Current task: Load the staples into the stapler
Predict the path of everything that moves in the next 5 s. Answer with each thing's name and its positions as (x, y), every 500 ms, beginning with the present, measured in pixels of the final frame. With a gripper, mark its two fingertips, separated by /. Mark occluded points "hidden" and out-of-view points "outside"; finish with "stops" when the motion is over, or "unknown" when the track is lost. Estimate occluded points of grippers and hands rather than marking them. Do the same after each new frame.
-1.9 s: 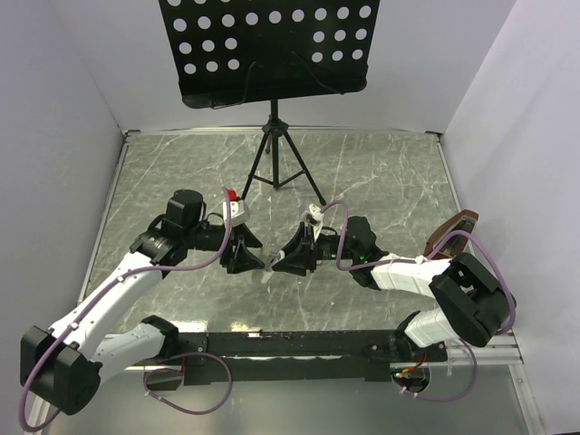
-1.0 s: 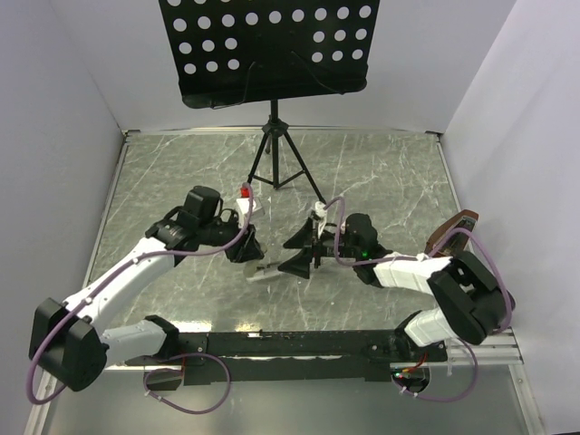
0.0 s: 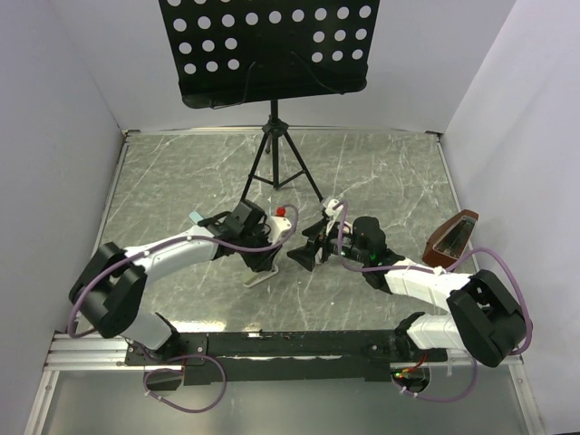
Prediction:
beige stapler: (260, 276) (260, 276) (260, 276) (257, 273) (254, 271) (254, 270) (254, 270) (254, 270) (254, 270) (254, 270) (257, 265)
robot's left gripper: (266, 261)/(270, 268) (264, 257)/(275, 272) (272, 259)/(273, 260) (277, 275)/(277, 275) (272, 255)/(282, 261) (256, 244)/(276, 252) (255, 254)/(265, 258) (258, 257)/(264, 260) (255, 254)/(266, 258) (249, 250)/(270, 258) (255, 260)/(264, 264)

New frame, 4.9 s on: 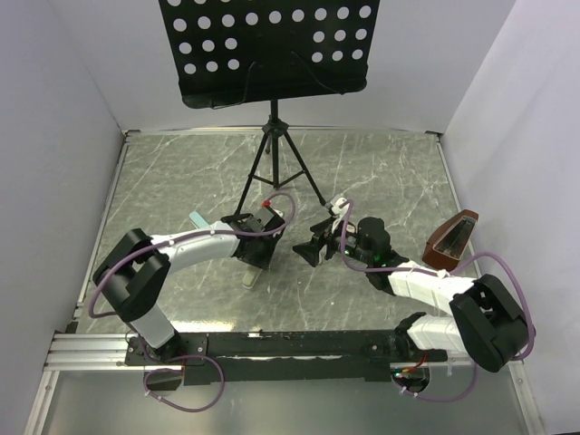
beige stapler: (254, 270) (271, 238) (282, 216) stops
light blue stapler: (203, 227) (203, 227) hidden (203, 227) hidden (203, 227) (203, 227) (223, 241) (244, 256) (255, 260) (258, 262)
robot's left gripper: (253, 261)/(264, 265) (277, 215)/(284, 221) (279, 202)/(294, 221) (226, 211)/(256, 219) (178, 230)/(208, 221) (178, 213)/(198, 203) (190, 221)/(203, 214) (205, 242)/(213, 236) (246, 258)/(253, 250) (246, 265)/(264, 244) (222, 219)/(254, 216)

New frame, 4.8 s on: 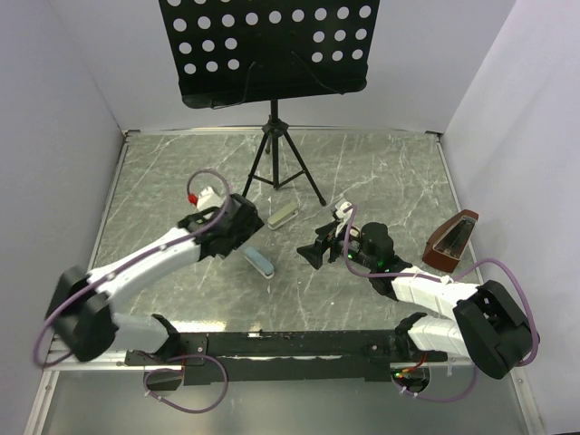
light blue stapler: (258, 262) (258, 262) (258, 262) (258, 262) (258, 262) (258, 260) (257, 258) (257, 256) (256, 256) (260, 237) (271, 238)
robot's left gripper: (232, 243)/(257, 223) (234, 219)/(259, 241) (261, 239)/(264, 271) (269, 249)/(269, 274) (272, 253)/(271, 276) (270, 254)/(270, 272) (263, 245)/(267, 260) (266, 242)/(270, 257) (269, 245)/(272, 254) (275, 226)/(279, 234) (277, 231)/(281, 240)
robot's right gripper: (298, 248)/(315, 230) (297, 249)/(314, 230) (298, 248)/(314, 229) (298, 248)/(315, 229) (298, 248)/(315, 229) (298, 247)/(315, 229) (299, 248)/(317, 230) (299, 248)/(316, 231) (299, 249)/(316, 231) (296, 251)/(312, 235) (285, 240)/(302, 225)

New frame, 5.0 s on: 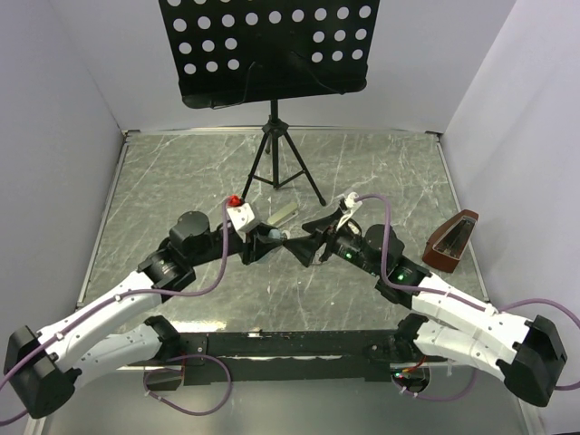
light blue stapler: (272, 238) (270, 239) (267, 238) (256, 238) (259, 240) (270, 250) (276, 256) (274, 253) (270, 250) (273, 248) (275, 240)
robot's left gripper: (277, 232)/(282, 240) (273, 234)/(277, 242) (271, 230)/(275, 239) (252, 233)/(257, 243) (256, 230)/(261, 240) (268, 241)/(271, 253) (273, 247)/(274, 259) (269, 243)/(271, 256) (239, 231)/(243, 241) (237, 231)/(238, 235) (217, 217)/(221, 220)
robot's right gripper: (284, 240)/(302, 225) (282, 238)/(299, 232) (284, 238)/(296, 236) (288, 234)/(291, 233) (284, 250)/(301, 230) (284, 272)/(287, 235) (281, 276)/(279, 246) (282, 261)/(282, 250) (296, 251)/(296, 239) (303, 246)/(304, 236) (305, 239)/(307, 230)

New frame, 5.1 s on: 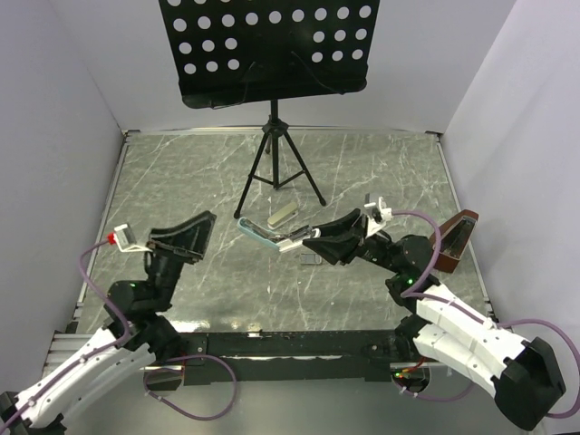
light blue stapler: (275, 238) (275, 237) (275, 240) (274, 240) (273, 241) (273, 244) (275, 249) (274, 255) (270, 251) (258, 236) (266, 242)
robot's left gripper: (208, 211)/(213, 213) (216, 200)/(242, 198) (228, 233)/(248, 221) (237, 234)/(251, 221) (225, 226)/(241, 226) (239, 225)/(254, 245) (248, 234)/(253, 251) (247, 240)/(249, 250) (240, 239)/(241, 246) (226, 221)/(231, 229) (249, 232)/(254, 241)
robot's right gripper: (303, 238)/(306, 229) (298, 239)/(301, 230) (294, 240)/(297, 231) (292, 240)/(295, 231) (293, 240)/(296, 230) (298, 245)/(300, 235) (302, 250)/(303, 239) (302, 255)/(302, 243) (302, 255)/(303, 245) (306, 252)/(314, 229) (301, 234)/(309, 210)

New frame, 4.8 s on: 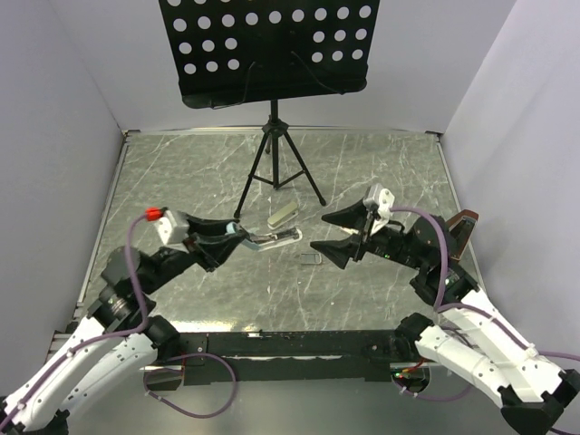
light blue stapler: (264, 237) (269, 251) (271, 260) (269, 261) (266, 257) (257, 255) (254, 250) (258, 246) stops
robot's left gripper: (240, 222)/(246, 231) (254, 240)/(258, 250) (254, 240)/(258, 250) (252, 239)/(256, 249) (241, 227)/(254, 252) (174, 213)/(206, 226) (154, 213)/(188, 216) stops
robot's right gripper: (309, 241)/(319, 217) (277, 248)/(280, 231) (265, 265)/(265, 250) (262, 264)/(263, 257) (260, 258)/(260, 258) (253, 255)/(253, 255) (246, 249)/(246, 249) (256, 244)/(256, 244) (254, 247)/(262, 242) (257, 243)/(285, 230) (299, 245)/(326, 242)

